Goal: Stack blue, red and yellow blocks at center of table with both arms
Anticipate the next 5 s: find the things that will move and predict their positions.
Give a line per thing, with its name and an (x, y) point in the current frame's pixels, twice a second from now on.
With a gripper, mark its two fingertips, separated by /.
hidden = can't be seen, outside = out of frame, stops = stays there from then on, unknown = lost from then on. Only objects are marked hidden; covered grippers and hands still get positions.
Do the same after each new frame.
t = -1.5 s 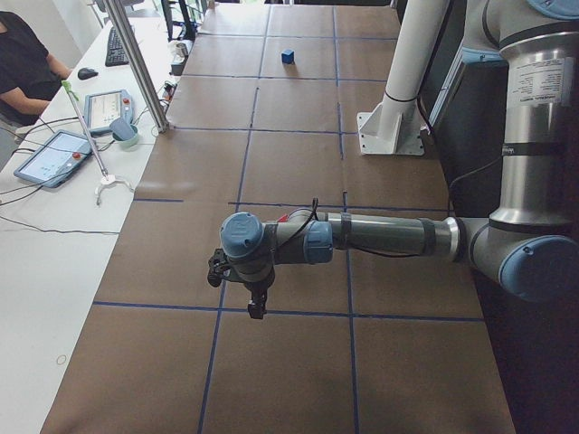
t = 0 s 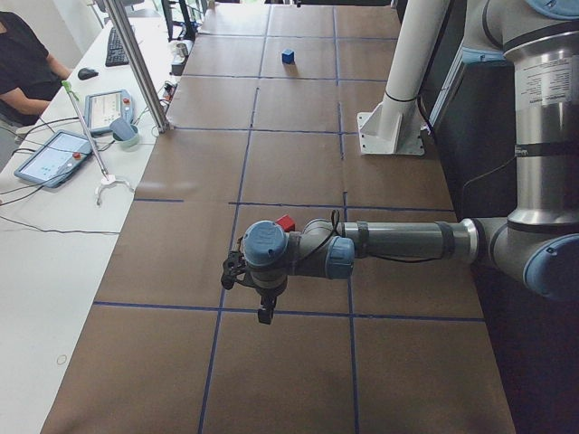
blue block: (288, 57) (288, 57) (288, 57) (288, 57) (287, 58) (285, 59) (284, 61) (286, 90) (289, 114) (292, 123) (294, 127)
robot's left gripper: (270, 317)/(278, 284) (267, 314)/(275, 282) (266, 313)/(274, 281) (266, 314)/(274, 282) (266, 313)/(274, 281) (266, 313)/(274, 281) (266, 312)/(274, 280) (266, 310)/(274, 278) (265, 308)/(274, 277) stops
robot's right gripper: (299, 9)/(295, 3) (293, 26)/(292, 20) (290, 43)/(293, 36) (289, 55)/(294, 47) (286, 60)/(291, 52) (287, 61)/(291, 54) (285, 66)/(287, 61) (287, 94)/(289, 89) (288, 121)/(290, 114) (292, 129)/(294, 122) (293, 131)/(295, 123)

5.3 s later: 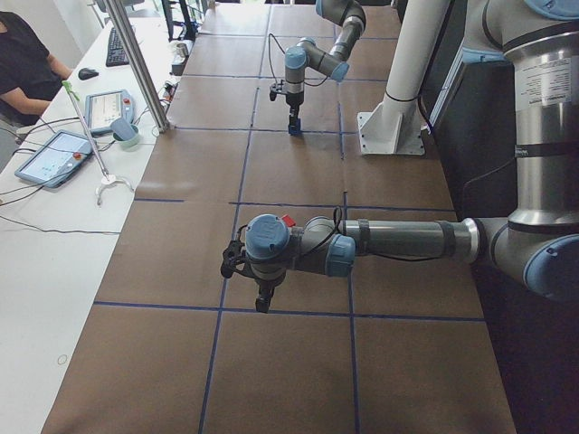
red block: (285, 225) hidden hidden hidden hidden (285, 225) (285, 226) (285, 226) (286, 203) (288, 167) (290, 132)
robot's left gripper: (266, 304)/(275, 273) (268, 302)/(276, 271) (272, 274)/(277, 246) (282, 245)/(277, 220) (296, 229)/(282, 210) (296, 229)/(282, 212) (294, 230)/(280, 213) (294, 233)/(281, 218) (288, 227)/(281, 217) (287, 188)/(283, 177) (291, 141)/(291, 131)
robot's right gripper: (295, 132)/(297, 125) (296, 131)/(295, 119) (291, 101)/(291, 92) (292, 85)/(293, 76) (293, 86)/(293, 77) (293, 84)/(293, 76) (293, 84)/(293, 75) (293, 83)/(294, 75) (293, 82)/(294, 74) (295, 72)/(296, 64) (292, 63)/(293, 55)

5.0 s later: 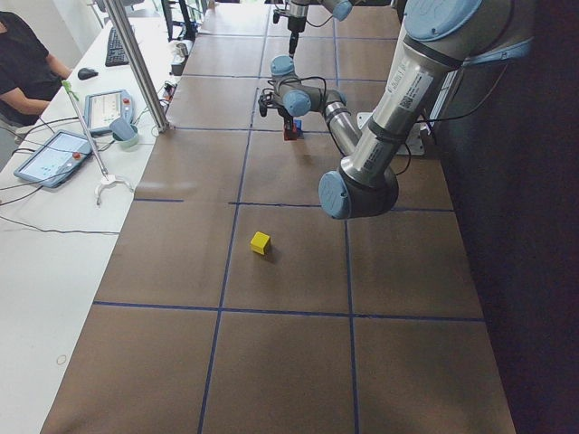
red block: (290, 132) (289, 119) (292, 119) stops
robot's left gripper: (291, 141)/(291, 131) (290, 127)/(291, 118) (294, 125)/(295, 117) (298, 125)/(299, 117) (296, 124)/(297, 116) (296, 125)/(297, 117) (297, 126)/(299, 114) (292, 114)/(293, 99) (278, 131)/(284, 115) (260, 180)/(273, 164) (254, 224)/(269, 207)
robot's right gripper: (292, 63)/(293, 55) (291, 58)/(292, 49) (291, 58)/(292, 50) (291, 58)/(292, 50) (291, 58)/(292, 50) (291, 59)/(292, 50) (291, 59)/(293, 50) (292, 59)/(293, 50) (293, 57)/(294, 47) (294, 45)/(294, 36) (294, 39)/(293, 31)

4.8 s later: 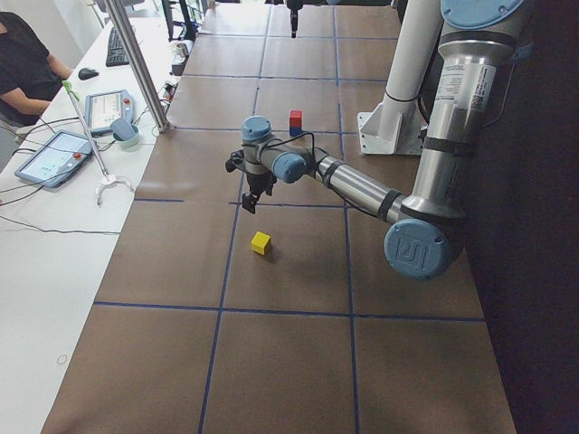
yellow block: (261, 242) (261, 242) (261, 242) (261, 242) (261, 242) (261, 242) (273, 195) (286, 149) (296, 114) (299, 104) (297, 106)
robot's left gripper: (254, 211)/(269, 195) (257, 236)/(271, 218) (259, 248)/(271, 228) (260, 254)/(271, 234) (255, 252)/(267, 233) (256, 249)/(263, 236) (250, 221)/(256, 209) (271, 150)/(272, 140) (296, 117)/(296, 108) (297, 110)/(297, 102) (295, 112)/(295, 104)
robot's right gripper: (294, 40)/(293, 31) (294, 39)/(293, 30) (294, 39)/(293, 30) (294, 39)/(293, 31) (294, 39)/(293, 31) (294, 39)/(293, 31) (293, 38)/(292, 29) (288, 29)/(287, 21) stops

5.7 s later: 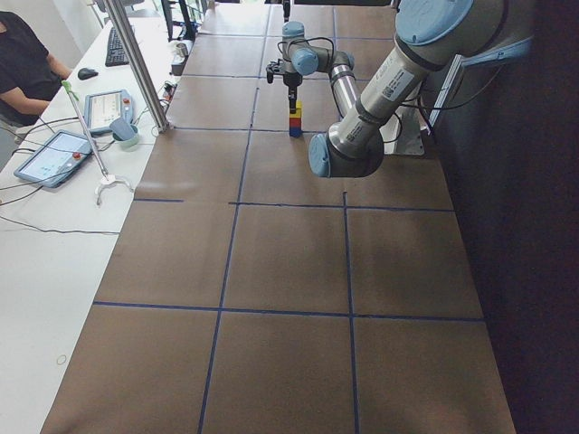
robot's left gripper: (293, 114)/(293, 106) (293, 114)/(293, 103) (293, 109)/(294, 95) (293, 122)/(295, 106) (281, 164)/(289, 146) (264, 213)/(278, 192) (265, 256)/(277, 228) (272, 275)/(282, 245) (268, 287)/(277, 257) (275, 299)/(281, 268) (274, 303)/(280, 272)
robot's right gripper: (287, 27)/(286, 20) (287, 27)/(286, 20) (287, 27)/(286, 20) (287, 27)/(286, 19) (291, 15)/(289, 8) (296, 7)/outside (299, 5)/outside (297, 5)/outside (292, 3)/outside (300, 5)/outside (300, 8)/(298, 1)

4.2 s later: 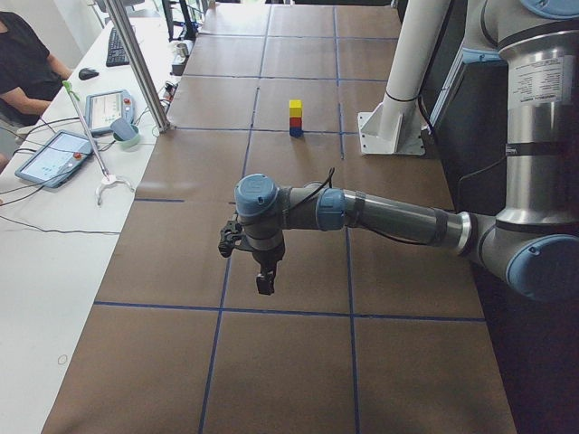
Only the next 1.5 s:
robot's left gripper: (271, 293)/(278, 262) (274, 301)/(281, 270) (273, 305)/(279, 274) (270, 309)/(274, 278)

